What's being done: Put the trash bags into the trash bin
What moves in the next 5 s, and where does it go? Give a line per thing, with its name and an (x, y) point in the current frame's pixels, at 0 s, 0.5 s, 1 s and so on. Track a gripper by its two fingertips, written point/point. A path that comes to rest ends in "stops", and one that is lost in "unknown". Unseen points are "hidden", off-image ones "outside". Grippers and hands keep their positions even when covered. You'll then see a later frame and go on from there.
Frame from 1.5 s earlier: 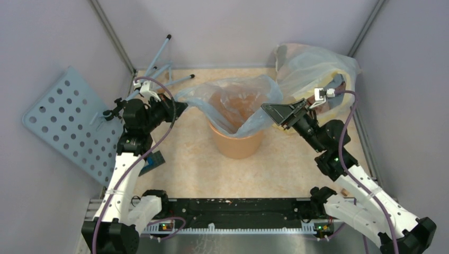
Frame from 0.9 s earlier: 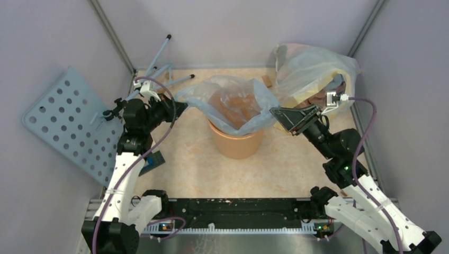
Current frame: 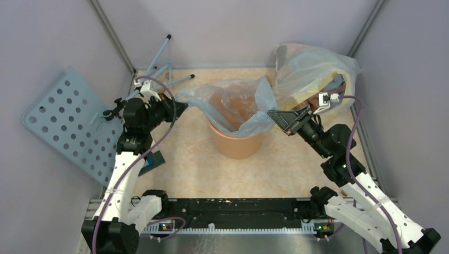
robot's left gripper: (187, 104)/(187, 104) (189, 100)/(189, 100) (189, 99)/(189, 99) (189, 99)/(189, 99) (184, 95)/(184, 95) (185, 97)/(185, 97) (186, 98)/(186, 98) (191, 99)/(191, 99) (192, 100)/(192, 100) (192, 101)/(192, 101) (191, 113)/(191, 113)
robot's right gripper: (269, 110)/(269, 110) (246, 108)/(246, 108) (245, 108)/(246, 108) (245, 105)/(245, 105) (261, 103)/(262, 103) (272, 106)/(274, 106) (278, 112)/(286, 113) (277, 108)/(296, 105) (271, 97)/(287, 95) (277, 98)/(279, 98) (285, 105)/(286, 105)

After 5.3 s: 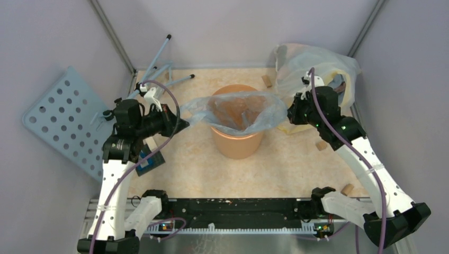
robot's left gripper: (188, 123)/(188, 123) (180, 137)/(180, 137) (180, 137)/(180, 137) (185, 133)/(185, 133) (177, 132)/(177, 132) (177, 131)/(177, 131) (181, 133)/(181, 133) (179, 132)/(179, 132) (179, 132)/(179, 132) (181, 134)/(181, 134) (180, 137)/(180, 137)
robot's right gripper: (286, 112)/(286, 112) (289, 118)/(289, 118) (290, 115)/(291, 115) (288, 112)/(288, 112) (295, 116)/(295, 116) (287, 119)/(298, 119) (265, 128)/(277, 130) (262, 126)/(269, 130) (265, 123)/(265, 123) (264, 132)/(265, 133) (263, 138)/(264, 138)

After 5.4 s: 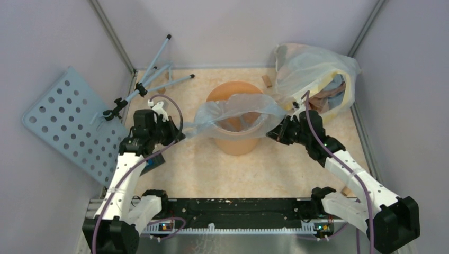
robot's left gripper: (184, 136)/(184, 136) (184, 128)/(186, 127) (188, 122)/(188, 122) (198, 109)/(198, 109) (204, 105)/(204, 105) (203, 102)/(203, 102) (203, 107)/(203, 107) (202, 112)/(202, 112) stops
robot's right gripper: (268, 134)/(268, 134) (273, 124)/(286, 124) (268, 116)/(283, 110) (239, 114)/(249, 98) (224, 115)/(231, 99) (221, 105)/(221, 104) (227, 80)/(227, 80) (231, 70)/(231, 70) (237, 76)/(241, 74) (243, 75)/(259, 64) (243, 88)/(257, 76)

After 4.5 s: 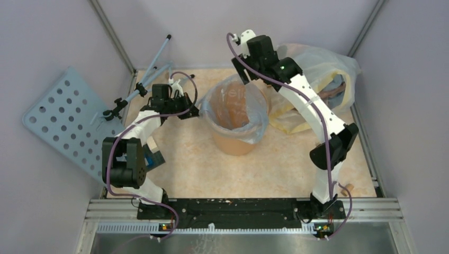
robot's left gripper: (202, 114)/(202, 114) (202, 114)/(202, 114) (202, 114)/(202, 114) (202, 114)/(202, 114) (202, 114)/(202, 114) (203, 114)/(203, 114) (203, 117)/(203, 117) (204, 117)/(204, 117) (203, 117)/(203, 117) (204, 119)/(204, 119) (205, 124)/(205, 124)
robot's right gripper: (243, 75)/(260, 64) (243, 88)/(257, 76) (244, 94)/(257, 81) (245, 92)/(254, 83) (260, 85)/(264, 82) (268, 93)/(269, 93) (268, 98)/(281, 96) (274, 105)/(288, 104) (273, 122)/(279, 122) (277, 132)/(277, 132) (272, 138)/(272, 138)

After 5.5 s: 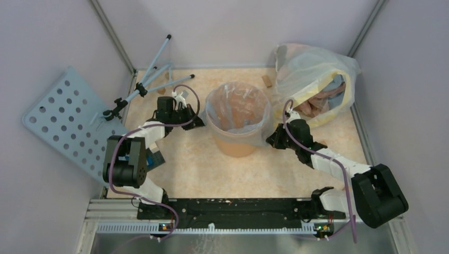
robot's left gripper: (206, 124)/(206, 124) (197, 123)/(204, 120) (182, 121)/(190, 117) (180, 117)/(191, 113) (183, 123)/(194, 118) (190, 124)/(196, 119) (197, 126)/(202, 120) (200, 126)/(204, 123) (206, 122)/(206, 122) stops
robot's right gripper: (267, 139)/(267, 139) (271, 136)/(271, 136) (270, 137)/(277, 137) (284, 115)/(295, 114) (263, 90)/(265, 89) (239, 99)/(239, 99) (231, 114)/(232, 114) (232, 120)/(232, 120) (236, 129)/(236, 129) (239, 139)/(239, 139) (239, 145)/(240, 145)

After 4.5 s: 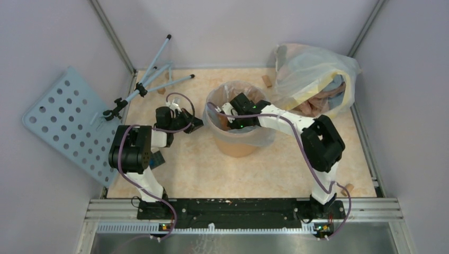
translucent blue trash bag: (239, 114) (239, 114) (239, 114) (241, 115) (242, 115) (242, 115) (242, 115) (241, 113) (240, 109) (238, 98) (237, 90)
orange trash bin: (238, 119) (238, 119) (238, 119) (241, 120) (241, 121) (241, 121) (241, 121) (241, 119) (239, 115) (237, 105) (236, 97)
blue and gray toy brick assembly: (149, 160) (149, 160) (149, 160) (149, 160) (149, 160) (149, 160) (142, 155) stops
robot's left gripper: (206, 122)/(206, 122) (206, 123)/(206, 123) (206, 123)/(206, 123) (206, 123)/(206, 123) (206, 122)/(206, 122) (198, 120)/(204, 116) (198, 122)/(211, 123) (206, 150)/(218, 154) (211, 140)/(224, 143) (213, 121)/(226, 123) (198, 119)/(213, 122)
robot's right gripper: (239, 139)/(239, 139) (239, 145)/(240, 145) (241, 144)/(241, 144) (244, 142)/(244, 142) (240, 132)/(240, 132) (243, 115)/(254, 105) (263, 142)/(278, 129) (256, 156)/(270, 146) (252, 142)/(268, 134) (248, 116)/(265, 111) (270, 119)/(289, 116)

